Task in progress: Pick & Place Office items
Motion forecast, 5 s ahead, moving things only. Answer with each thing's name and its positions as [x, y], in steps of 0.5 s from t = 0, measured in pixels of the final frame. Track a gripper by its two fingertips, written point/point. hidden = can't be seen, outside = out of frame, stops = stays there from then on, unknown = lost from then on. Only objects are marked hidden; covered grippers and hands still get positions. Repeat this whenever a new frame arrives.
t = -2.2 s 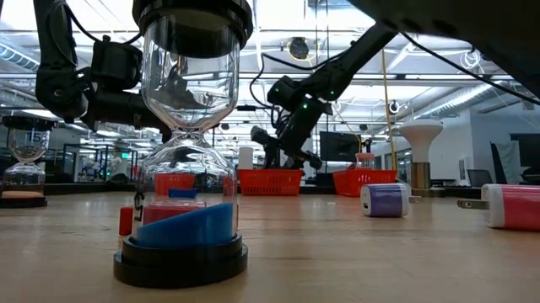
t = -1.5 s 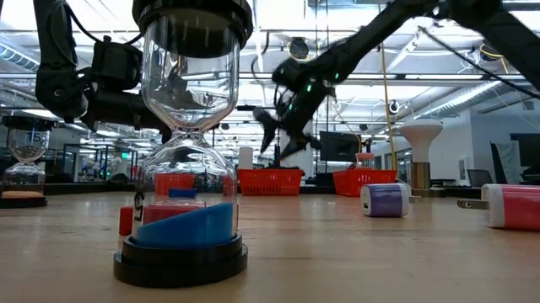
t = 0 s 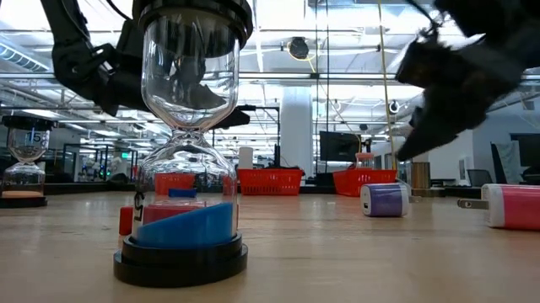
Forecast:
purple and white USB charger: [386, 200] [386, 200] [386, 200] [362, 158] [344, 161] [330, 174] [315, 187] [308, 194] stops
robot's left gripper: [251, 120]/[251, 119] [251, 118]/[251, 117] [248, 126]/[248, 126] [245, 129]/[245, 128] [222, 128]/[222, 128] [221, 135]/[221, 135] [220, 135]/[221, 135] [221, 135]/[221, 135] [220, 139]/[220, 139] stops
robot's right gripper: [407, 153]/[403, 158] [429, 182]/[407, 188] [416, 204]/[408, 206] [383, 155]/[381, 157] [360, 155]/[360, 156] [350, 179]/[349, 179] [321, 170]/[320, 170] [308, 165]/[324, 166] [300, 188]/[325, 189] [321, 202]/[338, 200] [331, 198]/[334, 197]

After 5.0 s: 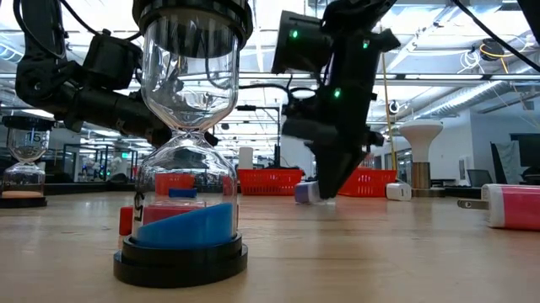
purple and white USB charger: [309, 193] [369, 167] [403, 174] [437, 180] [444, 188] [451, 196] [451, 196] [451, 197] [451, 197] [336, 140] [276, 170]
robot's right gripper: [331, 198]/[334, 197] [401, 158]/[403, 159] [468, 157]/[470, 158] [470, 155]/[472, 157] [481, 156]/[484, 158] [462, 167]/[469, 172] [438, 152]/[443, 158] [463, 171]/[448, 172] [467, 206]/[453, 205] [327, 134]/[328, 140] [250, 184]/[252, 185]

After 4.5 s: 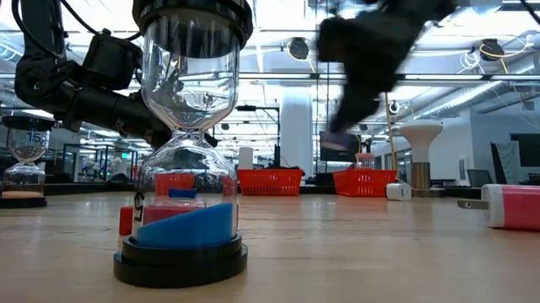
purple and white USB charger: [336, 140] [276, 170] [247, 192] [247, 192] [247, 192] [247, 192] [247, 192] [247, 192] [246, 175] hidden hidden
robot's left gripper: [218, 143]/[219, 142] [216, 148]/[216, 148] [216, 150]/[216, 150] [216, 150]/[216, 150] [233, 116]/[233, 115] [234, 129]/[236, 123] [259, 160]/[255, 160] [253, 190]/[248, 195] [249, 173]/[247, 175] [172, 118]/[179, 117] [160, 157]/[169, 157]
robot's right gripper: [327, 134]/[328, 140] [250, 184]/[252, 185] [235, 177]/[240, 181] [291, 135]/[290, 138] [327, 139]/[327, 139] [341, 138]/[341, 138] [343, 137]/[343, 137] [342, 136]/[342, 136] stops

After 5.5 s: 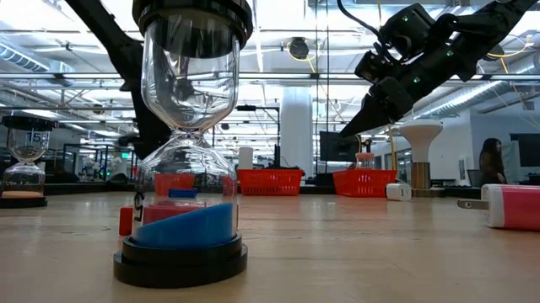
small flat blue block: [182, 193] [182, 193] [182, 193] [182, 193] [182, 193] [182, 193] [182, 193] [182, 193] [196, 184] [227, 158] [245, 150]
robot's left gripper: [158, 178]/[167, 179] [156, 181]/[168, 183] [164, 172]/[175, 175] [180, 145]/[185, 146] [199, 136]/[199, 136] [192, 150]/[195, 147] [193, 185]/[191, 189] [182, 195]/[181, 198] [204, 177]/[210, 176] [232, 166]/[242, 161] [243, 139]/[253, 133]
robot's right gripper: [340, 133]/[340, 133] [340, 133]/[340, 133] [340, 133]/[340, 133] [338, 130]/[338, 130] [332, 120]/[332, 120] stops

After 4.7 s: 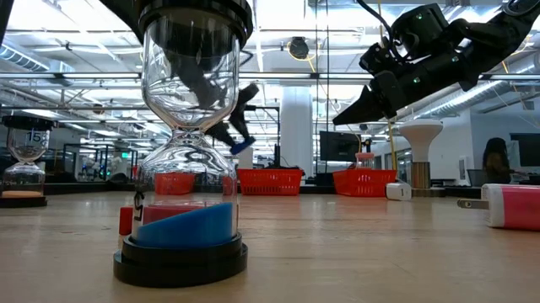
small flat blue block: [242, 146] [248, 153] [253, 160] [257, 166] hidden hidden hidden hidden hidden hidden hidden
robot's left gripper: [242, 149]/[251, 144] [240, 139]/[250, 133] [252, 154]/[261, 148] [252, 170]/[262, 166] [248, 171]/[262, 166] [243, 150]/[253, 148] [247, 120]/[248, 119] [234, 120]/[234, 119] stops
robot's right gripper: [332, 121]/[332, 121] [333, 121]/[333, 121] [327, 109]/[327, 109] [326, 105]/[326, 105] [326, 105]/[326, 105] [327, 106]/[327, 106] [327, 108]/[327, 108] [333, 120]/[333, 120] [375, 121]/[375, 121] [463, 76]/[463, 77] outside

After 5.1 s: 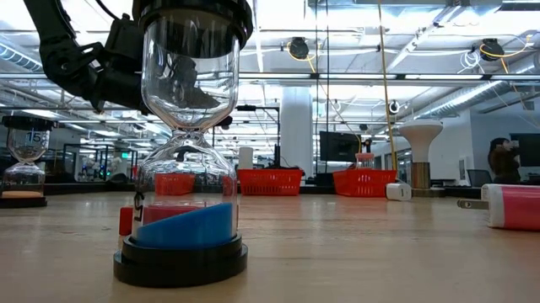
hourglass with white sand and black caps: hidden hidden hidden hidden hidden [463, 144] [404, 165] [380, 171] [374, 176] [368, 183] [365, 187]
robot's right gripper: outside outside outside outside outside [497, 121]/[504, 127] [399, 153]/[398, 151] [372, 162]/[373, 160] [370, 130]/[380, 130] [370, 149]/[382, 149] [368, 149]/[361, 148]

